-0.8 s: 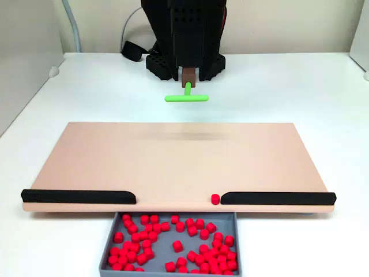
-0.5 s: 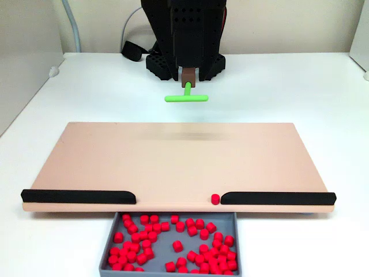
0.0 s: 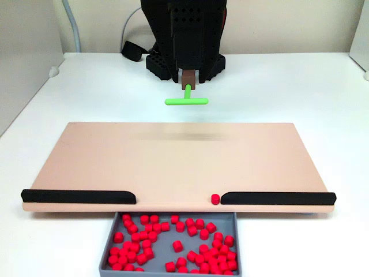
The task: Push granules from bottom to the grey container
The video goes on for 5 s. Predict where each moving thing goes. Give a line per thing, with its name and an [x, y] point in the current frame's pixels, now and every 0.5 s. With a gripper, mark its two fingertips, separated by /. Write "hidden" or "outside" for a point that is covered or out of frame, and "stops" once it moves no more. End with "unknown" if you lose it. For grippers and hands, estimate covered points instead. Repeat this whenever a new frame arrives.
green T-shaped pusher: [187, 90] [188, 92] [184, 92] [183, 92] [185, 98] [189, 111] [194, 125] [197, 133] [199, 145] [201, 158] [200, 162]
black gripper: [176, 83]/[201, 83] [176, 84]/[201, 84] [172, 85]/[197, 85] [171, 85]/[196, 85] [173, 90]/[198, 90] [177, 101]/[202, 101] [182, 115]/[208, 115] [184, 122]/[210, 122] [186, 133]/[212, 134] [187, 146]/[214, 147] [187, 150]/[214, 151]

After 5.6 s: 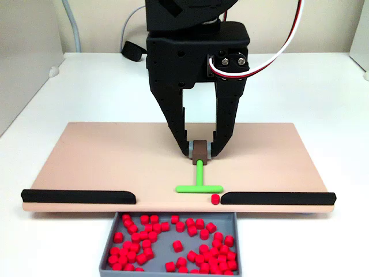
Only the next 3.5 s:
green T-shaped pusher: [199, 167] [199, 168] [199, 169] [198, 169] [198, 173] [195, 174] [192, 147] [189, 84]
red granule: [216, 199] [216, 199] [216, 199] [216, 199] [222, 213] [226, 222] stops
black gripper: [187, 155]/[213, 156] [186, 155]/[213, 156] [186, 156]/[213, 157] [186, 157]/[212, 158] [185, 161]/[212, 162] [182, 162]/[210, 163] [178, 136]/[206, 137] [176, 78]/[201, 78]

